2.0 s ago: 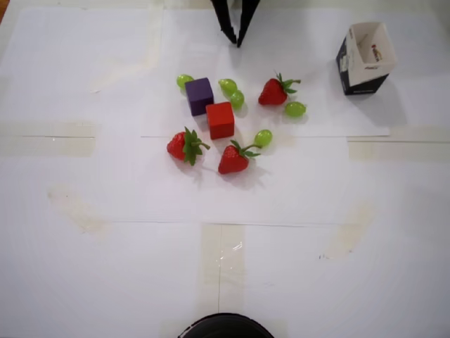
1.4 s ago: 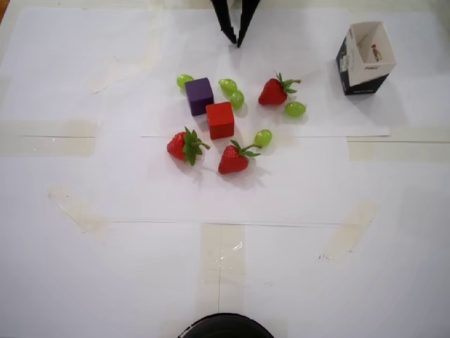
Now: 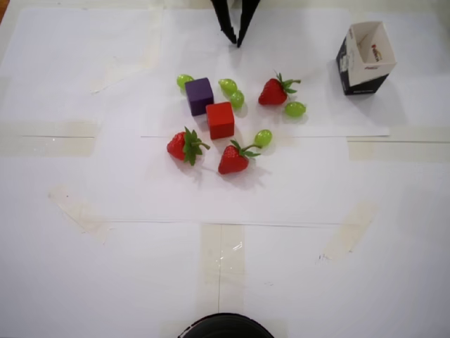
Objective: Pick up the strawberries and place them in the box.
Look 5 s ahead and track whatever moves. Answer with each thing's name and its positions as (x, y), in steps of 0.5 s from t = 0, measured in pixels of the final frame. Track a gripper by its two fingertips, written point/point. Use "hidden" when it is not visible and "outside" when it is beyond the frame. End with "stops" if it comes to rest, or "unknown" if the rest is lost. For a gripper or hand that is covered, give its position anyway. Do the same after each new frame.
red strawberry: (185, 146) (185, 146) (185, 146) (185, 146) (185, 146) (185, 146) (185, 146) (185, 146) (184, 147) (183, 152) (181, 170)
black robot gripper: (234, 43)/(238, 47) (233, 42)/(237, 46) (231, 40)/(235, 44) (219, 36)/(223, 40) (193, 29)/(199, 34) (171, 82)/(189, 81) (146, 127)/(185, 121) (144, 135)/(193, 129) (158, 146)/(204, 141) (159, 152)/(199, 146) (177, 155)/(202, 150)

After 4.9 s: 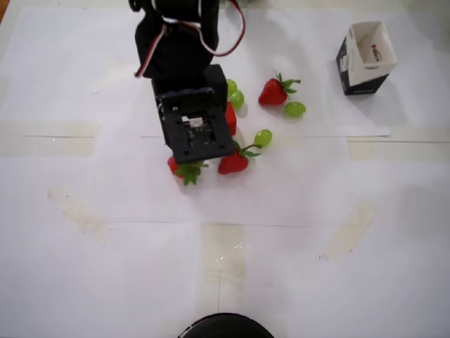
red strawberry: (185, 167) (166, 183) (155, 188) (150, 189) (152, 189) (158, 194) (166, 199) (177, 203) (179, 204) stops
black robot gripper: (181, 153)/(200, 149) (159, 166)/(210, 155) (137, 189)/(198, 175) (124, 191)/(181, 180) (133, 182)/(171, 178) (139, 190)/(180, 184) (155, 191)/(189, 186) (186, 178)/(197, 179) (166, 193)/(196, 188) (160, 207)/(202, 198) (165, 214)/(210, 205)

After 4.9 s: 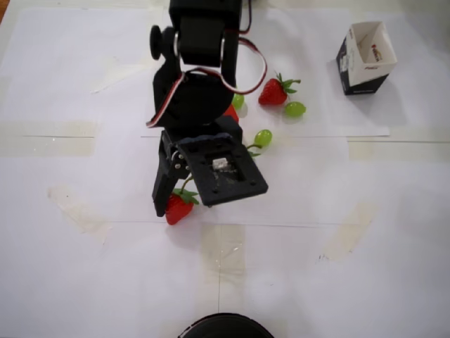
red strawberry: (180, 205) hidden hidden (202, 175) (205, 172) (205, 159) (286, 63) (351, 19) (380, 11) (372, 28) (369, 36)
red strawberry: (236, 158) (236, 158) (236, 158) (240, 154) (241, 152) hidden (241, 151) stops
black robot gripper: (160, 215)/(210, 206) (184, 208)/(212, 203) (196, 200)/(216, 196) (185, 192)/(221, 185) (188, 186)/(221, 180) (190, 176)/(221, 170) (265, 87)/(302, 77) (334, 42)/(366, 26) (369, 27)/(397, 9) (360, 33)/(394, 15) (316, 49)/(363, 29)

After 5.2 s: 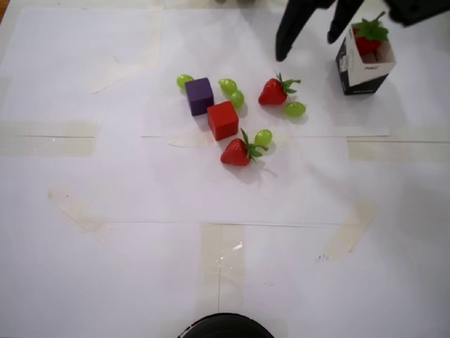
red strawberry: (276, 91) (276, 91) (276, 91) (278, 90) (286, 82) (299, 67) (342, 27) (372, 12) (381, 26) (386, 43) (378, 51)
black robot gripper: (280, 61)/(331, 42) (239, 89)/(285, 75) (248, 92)/(290, 77) (256, 101)/(291, 87) (266, 96)/(297, 82) (278, 82)/(309, 65) (319, 44)/(351, 24) (349, 30)/(381, 9) (361, 42)/(389, 22) (361, 58)/(390, 32) (356, 34)/(397, 13)

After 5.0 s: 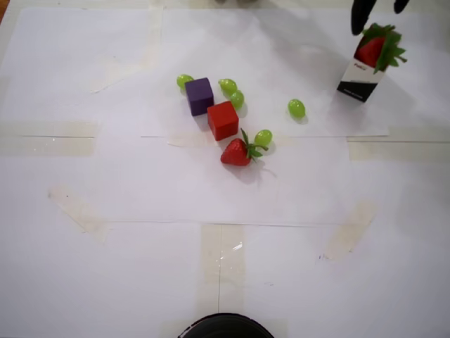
red strawberry: (241, 151) (241, 151) (241, 151) (242, 152) (242, 152) (253, 144) (308, 98) (359, 53) (388, 30) (386, 36) (382, 32)
black robot gripper: (356, 34)/(397, 13) (299, 58)/(347, 37) (229, 128)/(276, 112) (218, 149)/(261, 134) (221, 157)/(260, 144) (234, 156)/(270, 142) (288, 115)/(324, 95) (340, 72)/(374, 48) (370, 47)/(401, 24) (367, 46)/(399, 23) (357, 27)/(394, 6)

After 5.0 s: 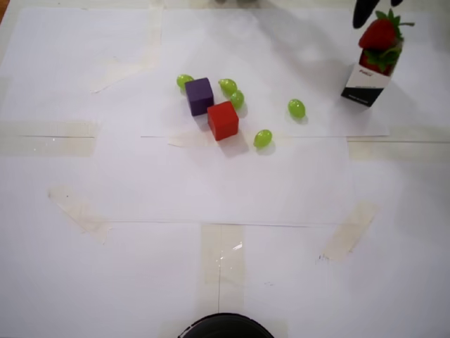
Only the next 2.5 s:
black robot gripper: (357, 27)/(394, 6) (313, 16)/(334, 10) (261, 31)/(265, 34) (242, 45)/(247, 48) stops

